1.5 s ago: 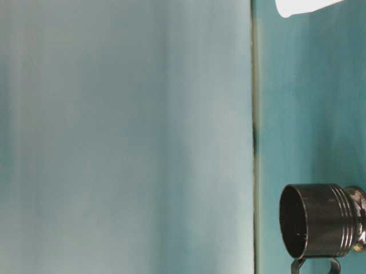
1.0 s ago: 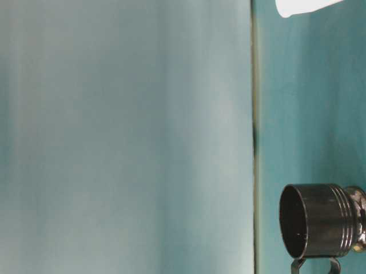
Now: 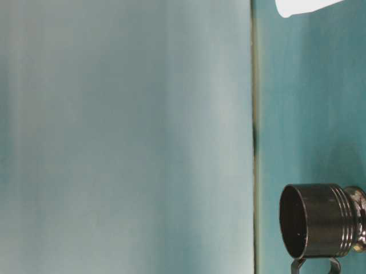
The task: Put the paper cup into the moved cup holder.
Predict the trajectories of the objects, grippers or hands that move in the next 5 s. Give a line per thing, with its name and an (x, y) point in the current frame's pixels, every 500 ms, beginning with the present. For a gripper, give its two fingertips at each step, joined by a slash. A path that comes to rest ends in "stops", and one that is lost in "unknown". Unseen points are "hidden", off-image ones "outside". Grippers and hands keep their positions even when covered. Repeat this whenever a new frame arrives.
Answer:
black metal cup holder: (323, 223) (323, 223) (323, 223) (323, 223) (323, 223) (322, 221) (314, 210) (288, 172) (302, 119) (318, 118) (333, 117)
right gripper: outside outside outside outside (330, 264)/(304, 259) (327, 259)/(300, 255) (309, 249)/(302, 246) (281, 212)/(275, 210) (298, 164)/(291, 161) (317, 163)/(311, 160) (337, 161)/(330, 158)

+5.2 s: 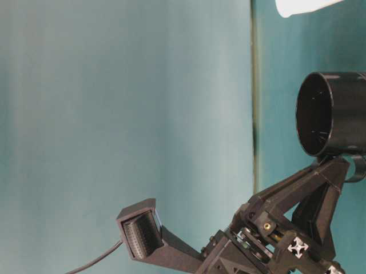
white paper cup: (307, 2) (307, 2) (307, 2) (307, 2) (307, 2) (307, 2) (307, 2) (299, 1) (292, 0) (204, 23) (198, 79)
left gripper: outside outside outside outside outside outside outside outside outside (159, 24)/(159, 21) (179, 74)/(179, 71)
right gripper: (345, 160)/(338, 158) (352, 174)/(332, 170) (358, 188)/(327, 183) (320, 225)/(293, 214) (270, 267)/(253, 249) (274, 273)/(258, 259) stops

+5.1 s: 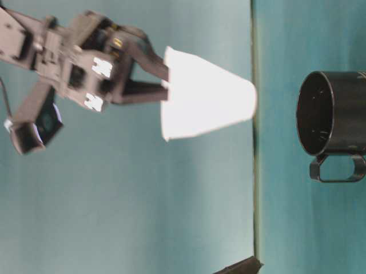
white paper cup: (205, 95) (271, 118) (303, 109) (307, 110) (304, 110) (300, 110) stops
left gripper: (185, 90)/(185, 87) (242, 112)/(242, 107) (288, 103)/(288, 99) (296, 104)/(296, 100) (299, 111)/(290, 100) (302, 119)/(285, 99) (281, 115)/(266, 93) (243, 103)/(240, 84) (199, 66)/(198, 55) (162, 35)/(158, 25) (158, 33)/(154, 14)

